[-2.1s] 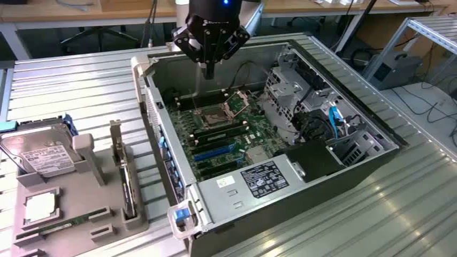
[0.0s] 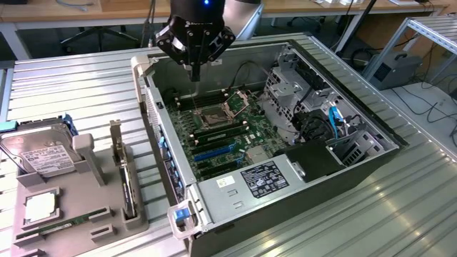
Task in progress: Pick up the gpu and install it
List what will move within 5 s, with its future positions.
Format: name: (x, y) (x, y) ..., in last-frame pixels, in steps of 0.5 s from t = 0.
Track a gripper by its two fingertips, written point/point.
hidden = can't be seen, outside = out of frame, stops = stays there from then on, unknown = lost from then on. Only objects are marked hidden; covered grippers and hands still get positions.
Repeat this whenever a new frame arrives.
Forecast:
gripper: (195, 76)/(195, 76) (176, 79)/(175, 80) (155, 83)/(155, 83) (138, 86)/(138, 86) (120, 89)/(119, 89) (115, 89)/(115, 89) (110, 90)/(109, 90) (107, 99)/(106, 99) (107, 109)/(107, 109) (109, 125)/(108, 125) (109, 137)/(108, 137)

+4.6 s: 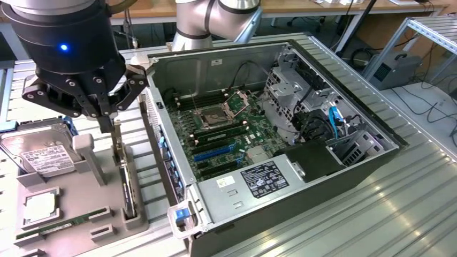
gripper: (109, 127)/(108, 127) (109, 138)/(108, 138) (108, 144)/(108, 144) (108, 145)/(108, 145) (108, 145)/(108, 145) (110, 145)/(106, 145) (118, 143)/(97, 147) (121, 144)/(95, 150) (123, 150)/(98, 155) (126, 158)/(102, 163) (128, 164)/(105, 169)

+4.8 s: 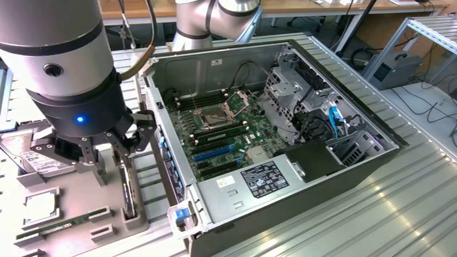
gripper: (127, 161)/(104, 166) (129, 168)/(107, 173) (131, 171)/(109, 176) (133, 171)/(111, 176) (133, 171)/(112, 176) (133, 171)/(112, 176) (135, 175)/(114, 180) (135, 175)/(114, 180) (135, 175)/(114, 180) (135, 177)/(115, 182) (137, 177)/(117, 182)

